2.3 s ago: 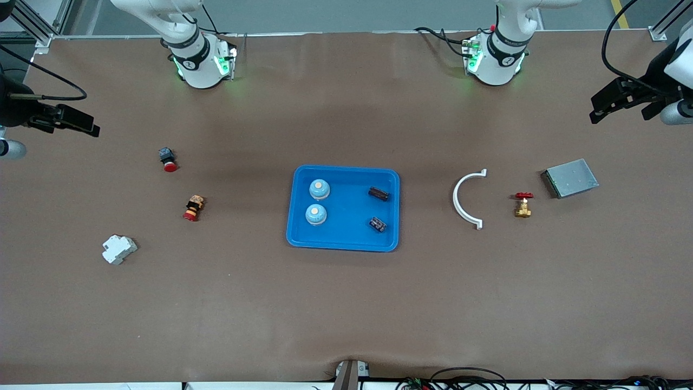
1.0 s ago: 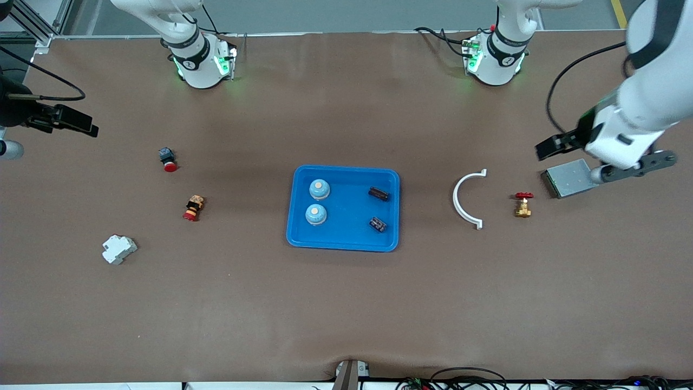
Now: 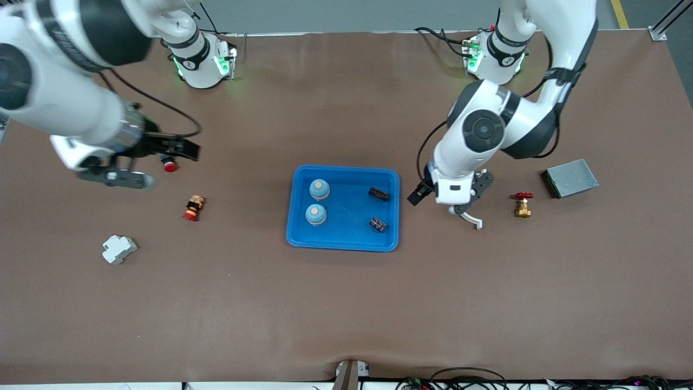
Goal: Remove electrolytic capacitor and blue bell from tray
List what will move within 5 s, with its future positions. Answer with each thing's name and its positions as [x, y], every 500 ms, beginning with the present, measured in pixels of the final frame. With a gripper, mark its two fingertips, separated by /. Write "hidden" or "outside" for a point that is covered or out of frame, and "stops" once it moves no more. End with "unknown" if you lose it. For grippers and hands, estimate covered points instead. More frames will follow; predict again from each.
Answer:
light blue bell: [316, 215] [316, 215] [316, 215] [316, 215] [316, 215] [316, 215] [316, 215] [316, 215] [305, 215] [275, 217] [245, 220]
dark brown cylindrical capacitor: [379, 194] [379, 194] [379, 194] [379, 194] [379, 194] [399, 196] [429, 198] [469, 196] [489, 197] [489, 201] [490, 204]
robot's left gripper: [414, 198]/[435, 176] [391, 204]/[405, 182] [383, 205]/[392, 183] [380, 201]/[387, 183] [376, 202]/[382, 189] [386, 207]/[389, 199] [432, 203]/[436, 194] [472, 203]/[477, 195] [493, 202]/[497, 194] [491, 205]/[495, 197] [491, 218]/[499, 201]
robot's right gripper: [160, 150]/[198, 156] [245, 167]/[281, 171] [274, 186]/[307, 188] [290, 197]/[320, 199] [295, 208]/[324, 207] [296, 216]/[324, 212] [298, 216]/[325, 211] [301, 214]/[328, 209] [307, 214]/[326, 210] [308, 215]/[328, 211] [259, 218]/[280, 207]

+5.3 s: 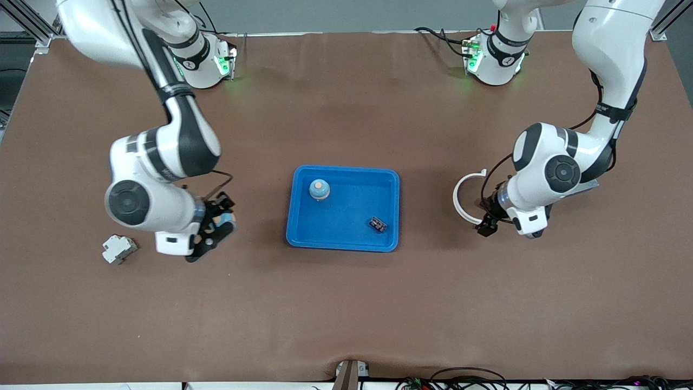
light blue bell: [226, 221] [181, 219] [155, 221] [154, 228] [158, 229] stops
black capacitor with grey markings: [378, 224] [378, 224] [378, 224] [378, 224] [380, 229] [409, 230] [463, 226] [516, 223] [554, 224] [551, 229] [549, 232]
robot's left gripper: [479, 228]/[489, 202] [424, 234]/[434, 207] [382, 232]/[394, 210] [372, 227]/[383, 212] [375, 229]/[380, 221] [401, 234]/[407, 225] [479, 223]/[487, 214] [530, 219]/[538, 212] [550, 226]/[558, 219] [549, 230]/[559, 223] [556, 237]/[580, 221]
robot's right gripper: [212, 225]/[231, 210] [162, 224]/[176, 207] [141, 229]/[154, 211] [142, 234]/[155, 217] [147, 236]/[160, 220] [149, 235]/[162, 219] [149, 236]/[162, 220] [151, 237]/[164, 222] [146, 239]/[165, 217] [150, 226]/[172, 207] [186, 205]/[216, 195]

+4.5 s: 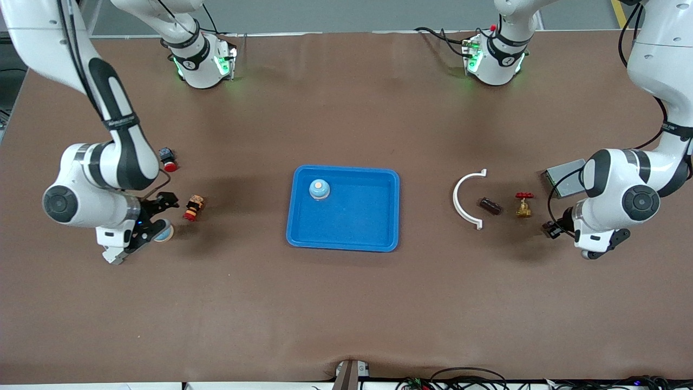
light blue bell: [319, 188] [319, 188] [319, 188] [319, 188] [319, 188] [319, 188] [319, 188] [319, 188] [320, 187] [322, 185] [271, 178]
robot's left gripper: [549, 230]/[560, 223] [555, 237]/[579, 221] [556, 229]/[586, 212] [574, 214]/[611, 197] [587, 186]/[629, 170] [608, 150]/[654, 138] [612, 135]/[659, 125] [613, 134]/[660, 125] [615, 134]/[662, 125] [612, 136]/[659, 126] [607, 139]/[653, 130]
robot's right gripper: [152, 224]/[175, 206] [188, 204]/[218, 195] [234, 191]/[265, 190] [279, 183]/[308, 187] [295, 186]/[324, 190] [303, 183]/[330, 186] [303, 186]/[330, 189] [307, 187]/[334, 189] [312, 188]/[331, 190] [310, 182]/[329, 184] [259, 175]/[282, 172]

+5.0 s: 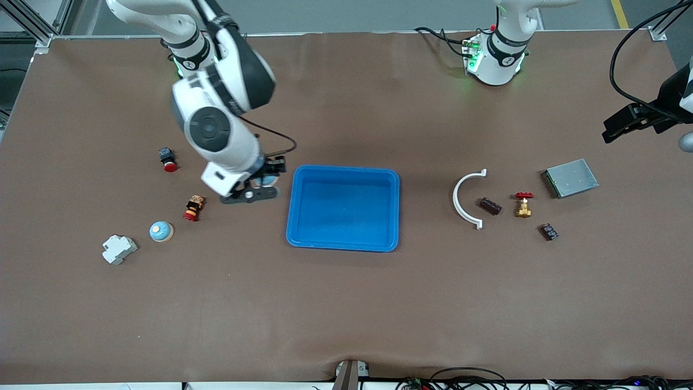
light blue bell: [269, 178] [220, 191] [203, 202] [206, 204] [208, 212] [210, 224] [212, 235] [212, 241] stops
robot's left gripper: [607, 139]/[653, 130] [603, 144]/[649, 136] [600, 151]/[645, 142] [601, 151]/[647, 142] [602, 150]/[647, 142] [602, 150]/[648, 142] [603, 149]/[649, 141] [603, 148]/[650, 140] [604, 148]/[650, 140] [587, 145]/[634, 139] [582, 144]/[630, 139]
robot's right gripper: [255, 175]/[278, 172] [206, 190]/[228, 183] [190, 203]/[210, 195] [195, 205]/[214, 197] [199, 215]/[217, 206] [199, 228]/[218, 219] [203, 236]/[221, 228] [200, 245]/[220, 237] [187, 242]/[215, 233] [158, 213]/[190, 205] [111, 192]/[147, 186]

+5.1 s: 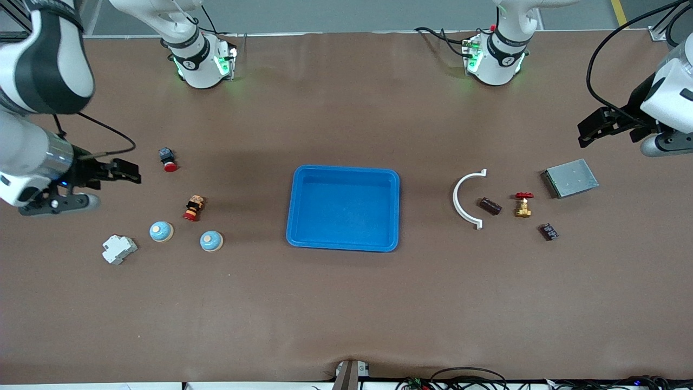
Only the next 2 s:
robot's right gripper: [102, 185]/[139, 179] [66, 153]/[106, 149] [58, 145]/[99, 142] stops

